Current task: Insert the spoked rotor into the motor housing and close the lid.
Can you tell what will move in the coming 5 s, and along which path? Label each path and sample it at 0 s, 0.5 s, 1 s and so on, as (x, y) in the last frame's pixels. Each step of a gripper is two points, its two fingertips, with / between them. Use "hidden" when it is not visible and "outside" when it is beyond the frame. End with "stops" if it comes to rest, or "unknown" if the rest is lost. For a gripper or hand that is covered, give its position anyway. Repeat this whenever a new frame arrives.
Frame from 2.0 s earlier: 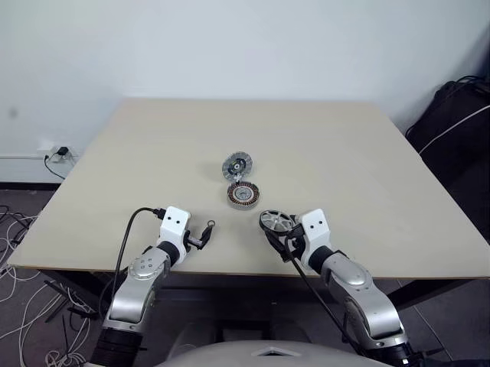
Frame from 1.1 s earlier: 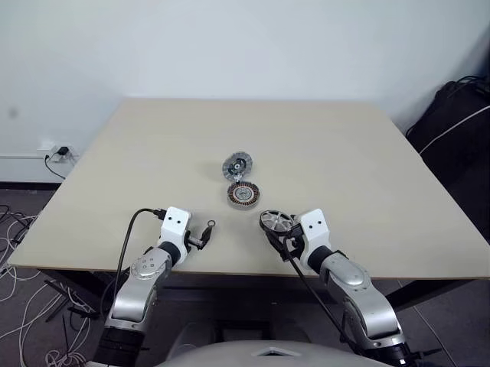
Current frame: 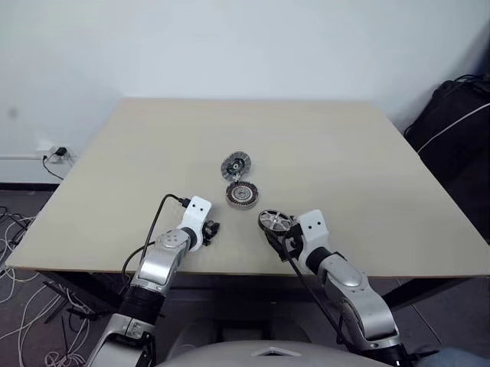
small metal ring: (211, 223) (213, 219) (234, 189) (244, 190) (244, 193) (243, 193) (243, 193) (243, 193) hidden hidden hidden
left gripper: (218, 224)/(206, 222) (217, 219)/(210, 217) (237, 188)/(230, 187) (247, 189)/(241, 187) (248, 194)/(241, 192) (246, 188)/(238, 186) (215, 206)/(210, 207) (214, 223)/(208, 225) (218, 220)/(213, 222) stops
right gripper: (265, 229)/(269, 236) (263, 229)/(267, 235) (262, 228)/(266, 235) (262, 228)/(266, 235) (262, 228)/(266, 235) (261, 227)/(265, 234) (266, 207)/(268, 216) (234, 186)/(239, 196) (227, 188)/(232, 196) stops

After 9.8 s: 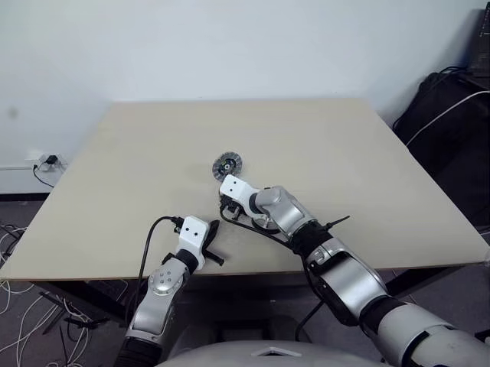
motor housing with copper coils: (234, 195) (236, 199) (238, 203) (238, 204) (239, 205) (239, 205) (239, 210) (238, 216) (232, 228) stops
round finned motor lid: (228, 167) (230, 171) (232, 174) (234, 175) (235, 175) (235, 175) (236, 179) (234, 186) (228, 197) stops
left gripper: (220, 220)/(214, 222) (220, 220)/(215, 222) (220, 220)/(215, 222) (220, 221)/(214, 223) (218, 222)/(213, 224) (216, 226)/(211, 227) (215, 227)/(210, 228) (214, 228)/(209, 229) (215, 229)/(210, 230) (214, 233)/(209, 235) (212, 240)/(207, 242)
right gripper: (229, 193)/(232, 201) (231, 197)/(234, 205) (233, 201)/(235, 209) (233, 203)/(236, 211) (234, 203)/(237, 212) (235, 203)/(237, 213) (235, 208)/(238, 216) (234, 214)/(237, 222) (229, 223)/(233, 231) (235, 216)/(237, 228) (234, 220)/(237, 230)

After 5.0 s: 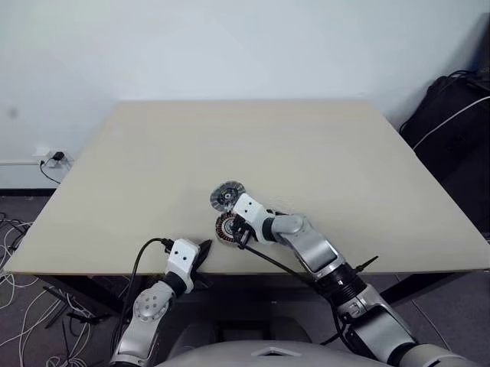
spoked rotor: (273, 222) (273, 222) (273, 222) (274, 222) (276, 222) (276, 222) (276, 222) (274, 222) (272, 221) (265, 219) (254, 215)
right gripper: (234, 220)/(237, 230) (232, 220)/(235, 230) (233, 218)/(237, 228) (247, 209)/(252, 220) (289, 212)/(291, 222) (304, 220)/(304, 229) (292, 224)/(293, 233) (284, 221)/(289, 237) (281, 218)/(285, 234) (275, 217)/(278, 230) (266, 213)/(269, 226)

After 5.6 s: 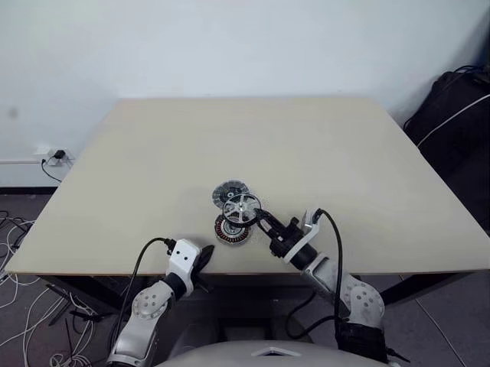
spoked rotor: (242, 210) (232, 216) (228, 220) (229, 222) (231, 226) stops
right gripper: (255, 209)/(258, 222) (243, 214)/(246, 226) (240, 217)/(243, 229) (240, 219)/(244, 230) (247, 214)/(251, 229) (257, 207)/(264, 224) (241, 212)/(247, 226) (227, 219)/(231, 230) (228, 219)/(233, 229) (232, 216)/(238, 226) (240, 228)/(241, 245)

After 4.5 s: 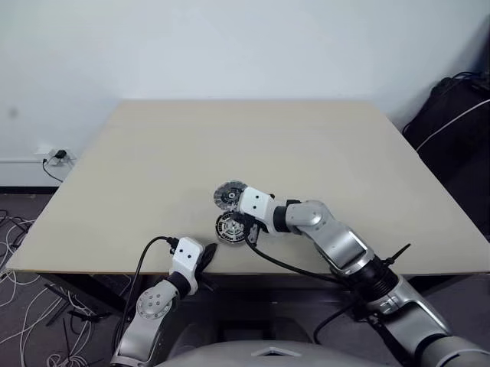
spoked rotor: (232, 227) (234, 227) (236, 226) (236, 226) (238, 223) (253, 218) (275, 218) (281, 224) (264, 226) (250, 225) (243, 225)
motor housing with copper coils: (233, 228) (234, 228) (236, 228) (236, 228) (238, 225) (252, 219) (272, 219) (278, 224) (262, 228) (250, 227) (243, 226)
round finned motor lid: (231, 195) (234, 195) (235, 195) (235, 195) (244, 194) (273, 196) (305, 211) (312, 221) (292, 211) (275, 205) (265, 207)
right gripper: (232, 216)/(238, 226) (240, 228)/(241, 245) (244, 224)/(245, 244) (242, 220)/(244, 241) (244, 216)/(245, 237) (257, 211)/(256, 229) (274, 210)/(268, 228) (279, 214)/(274, 234) (260, 215)/(258, 235) (245, 214)/(246, 232) (209, 224)/(227, 221)

